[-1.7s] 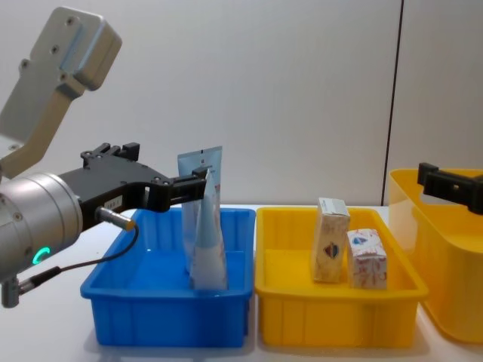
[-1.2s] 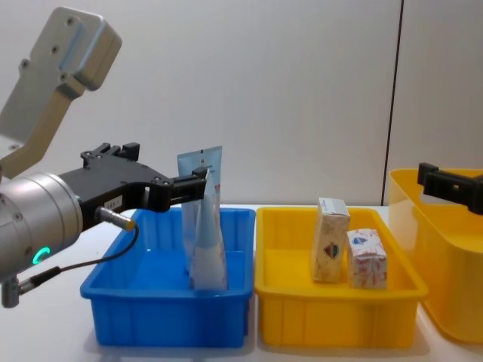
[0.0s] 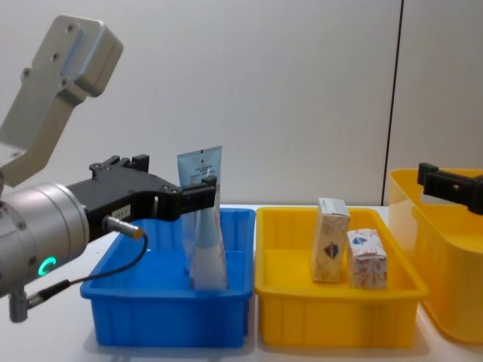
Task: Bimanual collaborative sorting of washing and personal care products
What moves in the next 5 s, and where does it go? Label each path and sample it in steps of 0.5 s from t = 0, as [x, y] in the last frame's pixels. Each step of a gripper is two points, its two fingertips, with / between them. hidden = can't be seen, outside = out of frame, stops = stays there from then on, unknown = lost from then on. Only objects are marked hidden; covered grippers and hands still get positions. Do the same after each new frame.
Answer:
light blue and white facial cleanser tube with red logo: [209, 246] [209, 246] [209, 246] [209, 246] [209, 246] [209, 246] [209, 246] [211, 245] [210, 235] [206, 189] [222, 136]
left gripper: [143, 162]/[211, 188] [123, 179]/[201, 197] [139, 193]/[217, 207] [166, 204]/[237, 218] [176, 211]/[240, 225] [180, 214]/[239, 226] [191, 217]/[239, 226] [205, 218]/[231, 225] [210, 210]/[224, 214] [207, 162]/[220, 166] [223, 110]/[235, 113]

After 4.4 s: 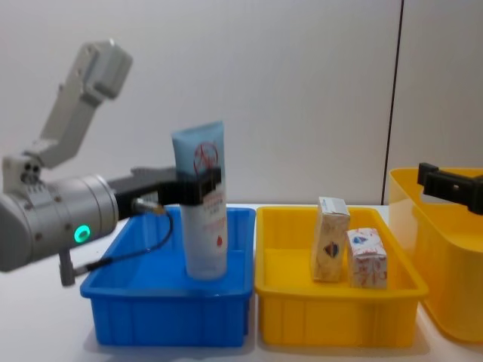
light blue and white facial cleanser tube with red logo: [202, 199] [219, 146] [239, 112] [258, 106] [264, 105] stops
left gripper: [204, 173]/[217, 176] [220, 120]/[232, 123] [239, 86]/[252, 87] [258, 80]/[271, 80] [263, 78]/[277, 78] [265, 78]/[278, 78] stops
right gripper: [425, 174]/[481, 153] [425, 174]/[481, 153] [424, 174]/[481, 153] [411, 164]/[475, 148] [374, 155]/[440, 141] [329, 166]/[391, 142] [296, 178]/[359, 146] [264, 185]/[326, 150] [248, 186]/[310, 153] [240, 180]/[301, 155] [240, 178]/[288, 158]

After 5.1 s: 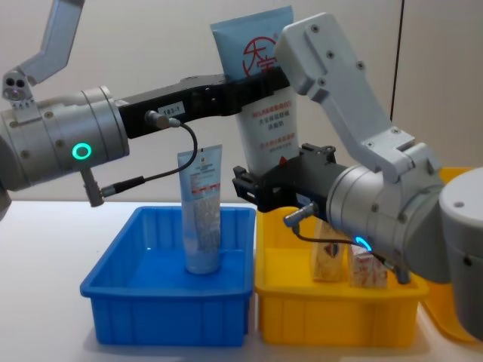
light blue and white facial cleanser tube with red logo: [264, 105] [292, 100] [365, 77] [461, 54] hidden hidden hidden [481, 235] [480, 238] stops
left gripper: [264, 78]/[282, 78] [251, 75]/[294, 77] [250, 74]/[296, 77] [250, 74]/[296, 77] [250, 74]/[296, 77] [250, 74]/[296, 77] [250, 74]/[296, 77] [250, 74]/[296, 77] [250, 74]/[296, 77] [246, 81]/[293, 85] [229, 107]/[280, 116]
right gripper: [240, 177]/[285, 159] [268, 169]/[313, 154] [337, 144]/[384, 131] [428, 122]/[467, 112] outside outside outside outside outside outside outside

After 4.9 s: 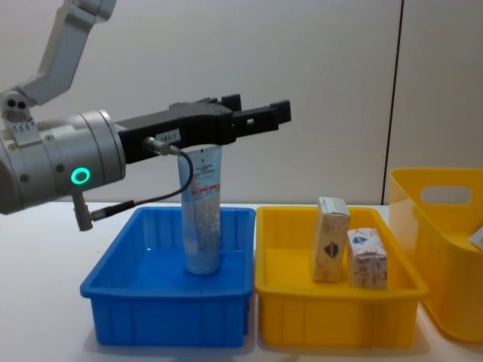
left gripper: [235, 103]/[285, 111] [208, 122]/[263, 136] [182, 142]/[242, 162] [151, 150]/[216, 175] [136, 151]/[203, 179] stops
right gripper: outside outside [434, 173]/[481, 152] [426, 173]/[481, 153] [423, 174]/[481, 153] [417, 184]/[481, 169] [399, 216]/[467, 196] [378, 248]/[446, 223] [354, 259]/[421, 235] [340, 267]/[404, 244] [343, 269]/[395, 250]

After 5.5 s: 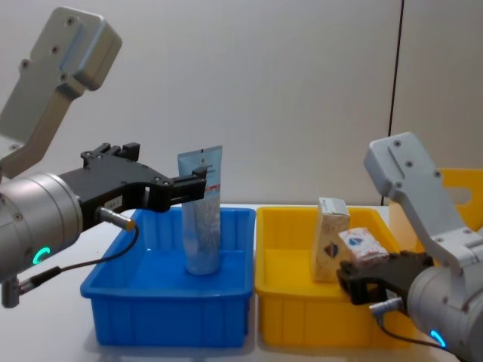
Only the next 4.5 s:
white soap box with pink pattern: [363, 268] [362, 252] [387, 211] [429, 153] [470, 94] [481, 90] hidden hidden hidden hidden
right gripper: [345, 271]/[387, 256] [347, 253]/[389, 241] [374, 208]/[411, 198] [417, 144]/[447, 136] [460, 80]/[481, 75] outside outside outside outside outside

